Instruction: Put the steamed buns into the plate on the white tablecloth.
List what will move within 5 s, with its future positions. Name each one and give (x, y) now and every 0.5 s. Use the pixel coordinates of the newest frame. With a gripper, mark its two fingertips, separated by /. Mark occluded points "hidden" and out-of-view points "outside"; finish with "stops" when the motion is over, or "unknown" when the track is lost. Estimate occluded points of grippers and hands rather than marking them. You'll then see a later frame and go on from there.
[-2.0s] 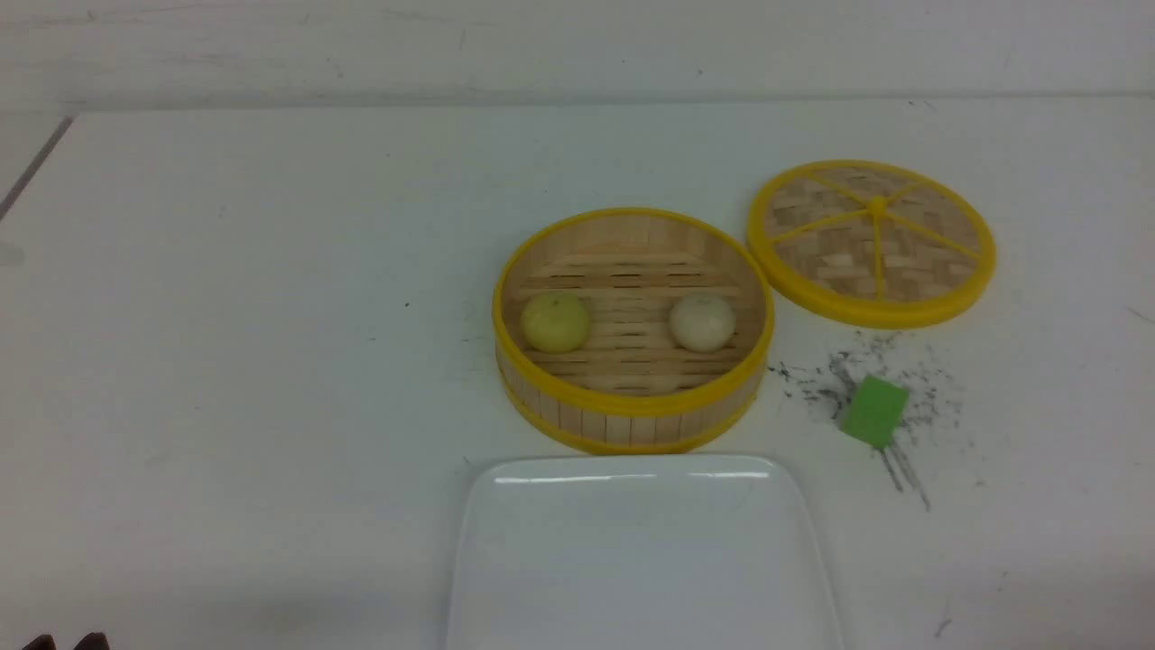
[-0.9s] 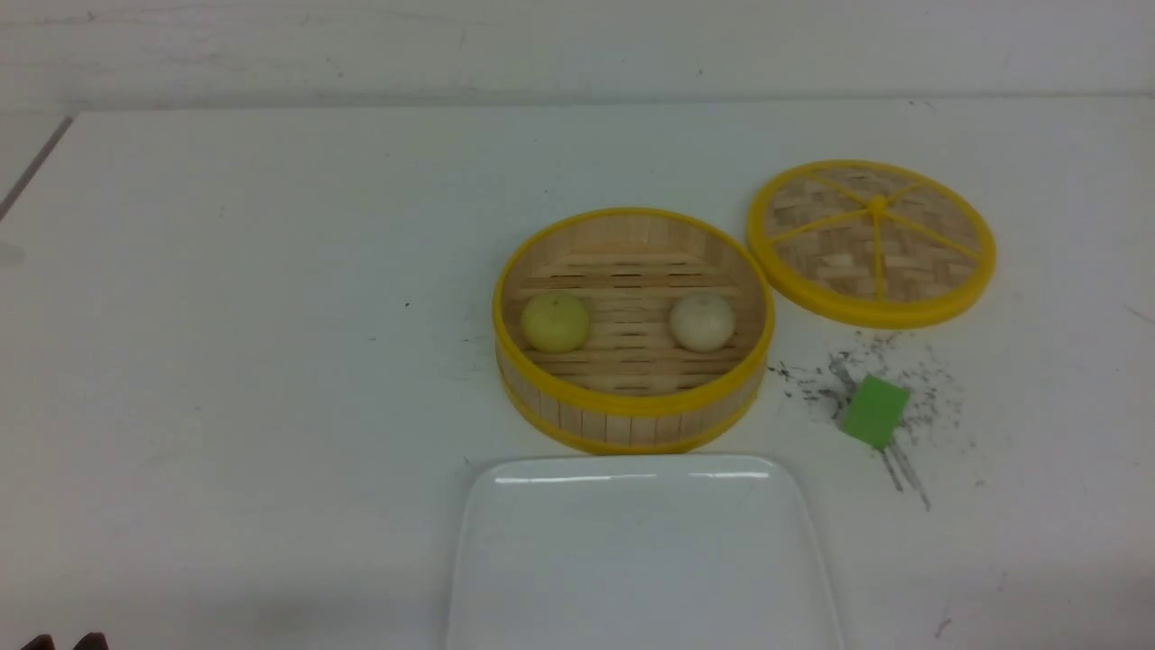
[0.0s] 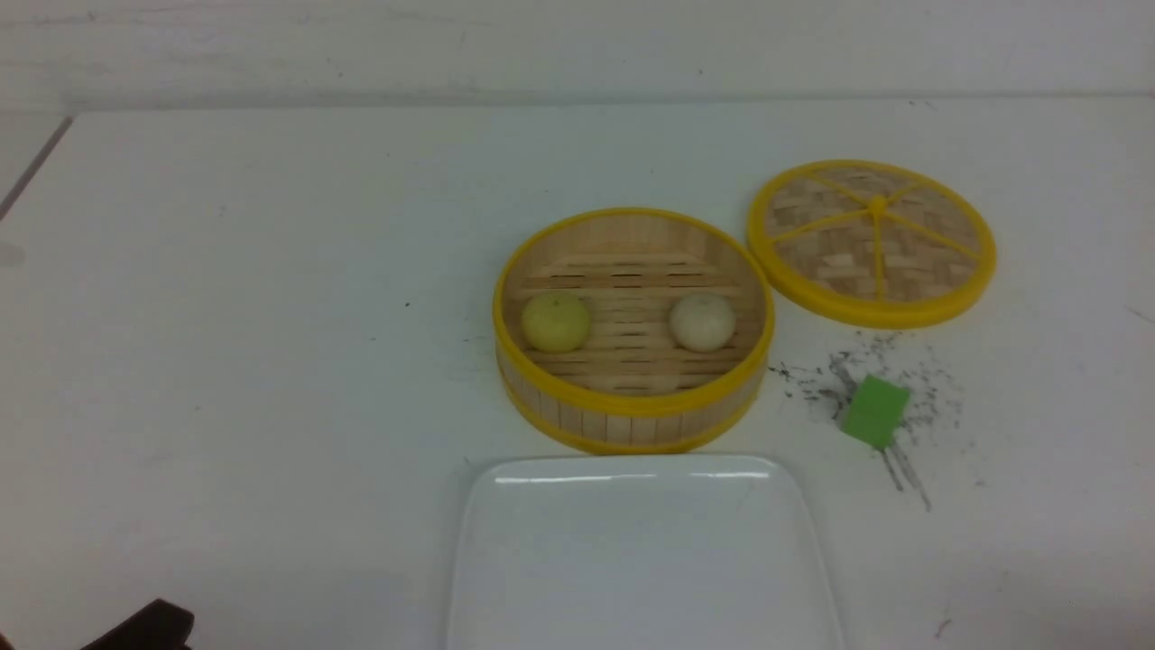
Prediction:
white steamed bun: (702, 321) (702, 321) (702, 321) (702, 321) (704, 321) (725, 292) (726, 470) (729, 614) (740, 624) stops
robot's left gripper: (163, 648)/(165, 619) (20, 490)/(22, 487) outside (265, 593)/(270, 592) (263, 592)/(274, 589) (243, 599)/(262, 593) (227, 598)/(255, 590) (242, 513)/(281, 501) (324, 329)/(371, 311) (548, 267)/(596, 274) (537, 303)/(582, 317)
robot's right gripper: outside outside (986, 535)/(987, 535) (743, 361)/(756, 357) (681, 321)/(729, 300) (717, 282)/(721, 280) (788, 482)/(794, 479) (689, 583)/(746, 546) (1017, 395)/(1017, 395) outside outside

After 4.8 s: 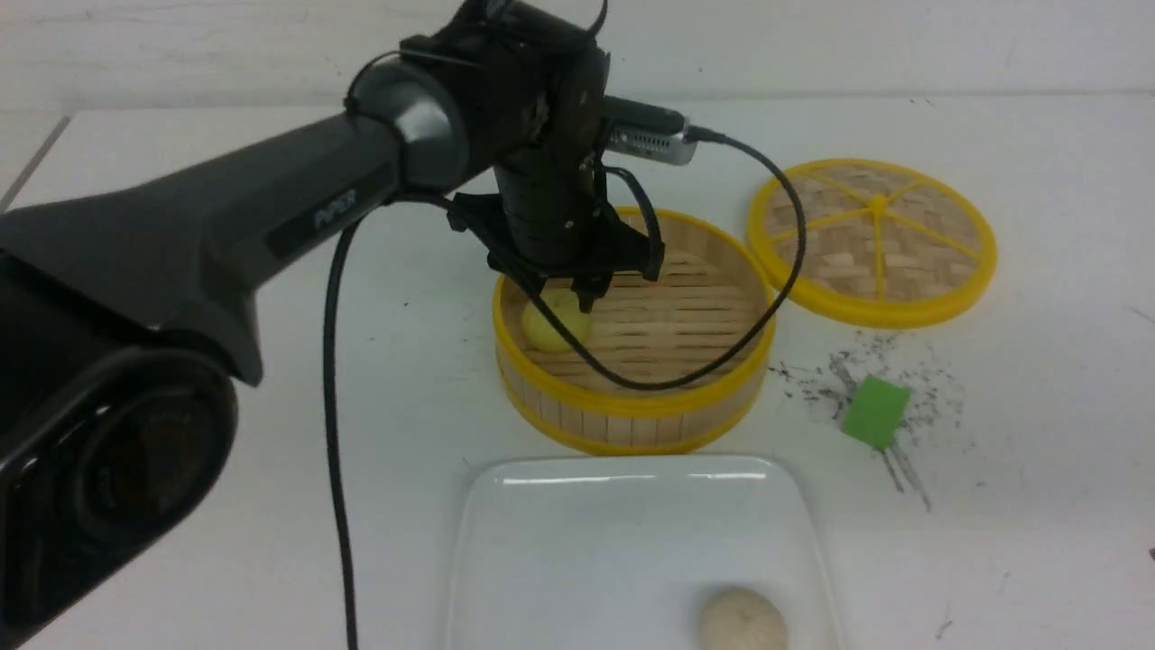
yellow steamed bun: (556, 321) (559, 325) (559, 117) (565, 290) (571, 463) (575, 601) stops
robot's left gripper: (542, 286)/(589, 299) (547, 326)/(574, 333) (556, 108)/(559, 109) (515, 539)/(521, 539) (520, 562)/(572, 560) (525, 546)/(582, 543) (532, 538)/(554, 538) (525, 528)/(538, 529) (525, 516)/(527, 516) (528, 509)/(528, 509) (468, 414)/(469, 414)

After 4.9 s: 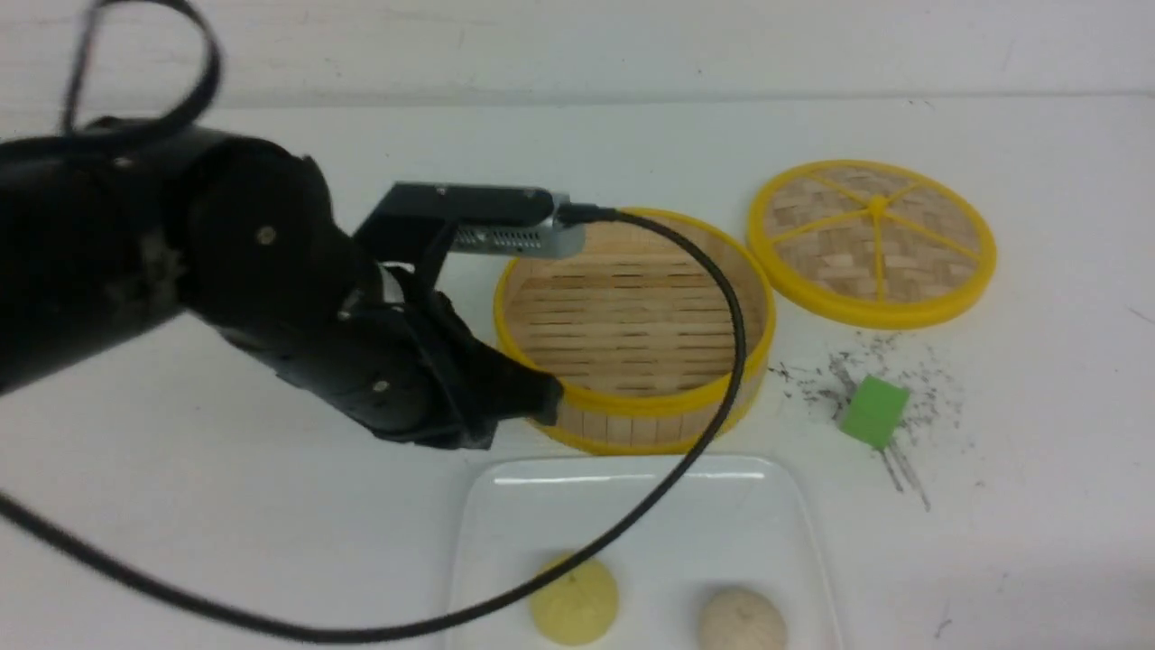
robot's left gripper: (487, 433)/(487, 433) (211, 377)/(212, 377) (261, 437)/(262, 437) (272, 514)/(274, 514) (183, 555)/(187, 555) outside outside stops

